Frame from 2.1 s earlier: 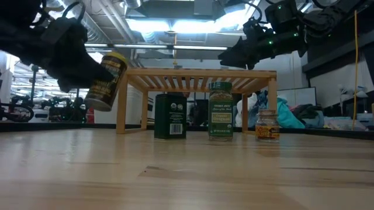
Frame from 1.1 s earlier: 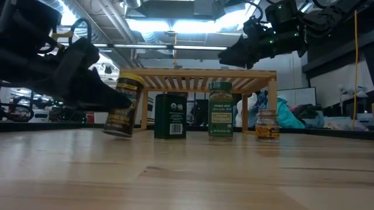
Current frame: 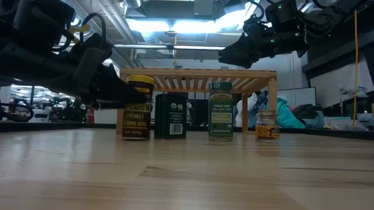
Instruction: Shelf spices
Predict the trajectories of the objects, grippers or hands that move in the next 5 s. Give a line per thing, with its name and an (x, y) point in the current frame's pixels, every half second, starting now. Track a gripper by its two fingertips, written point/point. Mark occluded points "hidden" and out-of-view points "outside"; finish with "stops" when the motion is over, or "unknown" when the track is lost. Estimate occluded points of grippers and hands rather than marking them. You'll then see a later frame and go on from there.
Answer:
yellow-lidded seasoning can: (137, 107) (135, 103) (130, 107) (128, 107) (129, 107) stops
robot's left gripper: (141, 105)/(145, 100) (140, 102)/(144, 96) (135, 111)/(139, 106) (133, 111)/(136, 105) (132, 118)/(137, 111) (137, 113)/(141, 109) stops
robot's right gripper: (219, 54)/(219, 60) (219, 54)/(219, 60) (219, 54)/(219, 61) (219, 54)/(219, 61) (219, 54)/(219, 61) (219, 55)/(219, 61) (220, 58)/(220, 65) (220, 61)/(221, 67) (225, 52)/(222, 59) (268, 43)/(259, 53) (283, 38)/(271, 49)

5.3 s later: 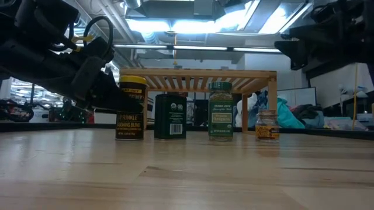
robot's left gripper: (137, 112)/(141, 109) (137, 112)/(141, 109) (137, 113)/(141, 110) (137, 113)/(141, 109) (137, 113)/(141, 109) (137, 113)/(141, 110) (137, 112)/(142, 108) (138, 109)/(145, 103) (137, 110)/(146, 102) (137, 95)/(147, 86) (129, 68)/(136, 58)
robot's right gripper: (290, 33)/(275, 46) (288, 53)/(275, 62) (298, 47)/(280, 58) (294, 56)/(278, 66) (298, 74)/(282, 82) (299, 78)/(283, 86) stops

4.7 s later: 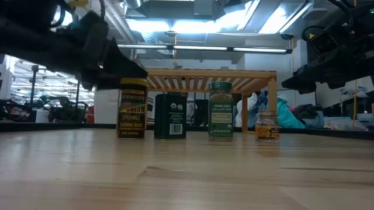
robot's left gripper: (136, 85)/(146, 75) (119, 62)/(125, 54) (103, 70)/(103, 65) (112, 68)/(106, 62) (123, 72)/(115, 63) (121, 86)/(111, 74) (118, 88)/(107, 70) (114, 86)/(99, 69) stops
robot's right gripper: (300, 80)/(284, 87) (300, 80)/(284, 88) (300, 80)/(284, 87) (300, 80)/(284, 87) (300, 80)/(284, 87) (300, 80)/(284, 87) (300, 80)/(284, 87) (300, 80)/(284, 87) (299, 80)/(283, 87) (282, 54)/(271, 64) (280, 84)/(270, 94)

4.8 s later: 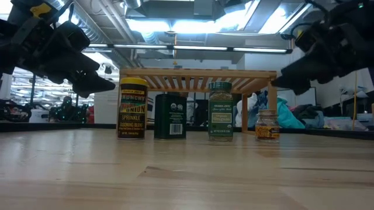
small orange-labelled spice jar: (267, 125) (267, 125) (267, 125) (265, 125) (262, 121) (259, 99) (234, 54) hidden (153, 21) (155, 35) (154, 51)
robot's left gripper: (114, 87)/(99, 68) (114, 87)/(99, 68) (114, 88)/(99, 69) (112, 91)/(98, 72) (112, 91)/(98, 72) (112, 91)/(98, 71) (112, 91)/(98, 72) (112, 91)/(98, 72) (112, 91)/(98, 72) (111, 93)/(97, 76) (111, 93)/(97, 76)
robot's right gripper: (282, 73)/(271, 84) (278, 103)/(269, 111) (269, 116)/(262, 122) (260, 136)/(251, 141) (255, 131)/(248, 136) (251, 105)/(241, 114) (232, 34)/(222, 49) outside (141, 1)/(144, 8) (143, 33)/(148, 38) (141, 53)/(147, 56)

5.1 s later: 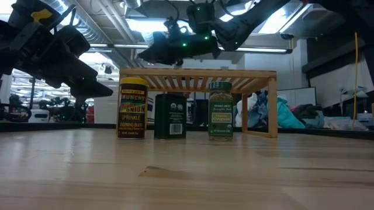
robot's left gripper: (111, 93)/(97, 76) (111, 94)/(97, 75) (111, 94)/(97, 75) (111, 94)/(97, 76) (111, 94)/(97, 76) (109, 98)/(94, 83) stops
robot's right gripper: (142, 54)/(148, 57) (143, 60)/(149, 63) (142, 58)/(149, 62) (139, 48)/(145, 52) (141, 32)/(147, 37) outside/(194, 0) (241, 9)/(242, 13) (271, 50)/(278, 49) (265, 88)/(274, 90) (246, 100)/(253, 104) (239, 109)/(240, 114)

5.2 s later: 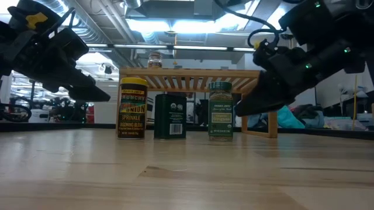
green oregano jar: (221, 111) (220, 111) (218, 111) (217, 111) (217, 111) (216, 111) (214, 110) (211, 93) (205, 60) (194, 35) (191, 30)
robot's left gripper: (109, 99)/(92, 84) (107, 100)/(93, 83) (107, 100)/(93, 83) (107, 100)/(93, 83) (107, 101)/(93, 83) (104, 107)/(90, 91) (96, 119)/(82, 106) (83, 135)/(67, 127) stops
robot's right gripper: (236, 110)/(238, 114) (234, 108)/(236, 111) (232, 104)/(234, 107) (233, 104)/(234, 108) (223, 108)/(225, 117) (212, 114)/(213, 121) (211, 115)/(213, 118) (207, 94)/(208, 100) (202, 57)/(203, 65) (185, 38)/(189, 41) (187, 31)/(189, 35)

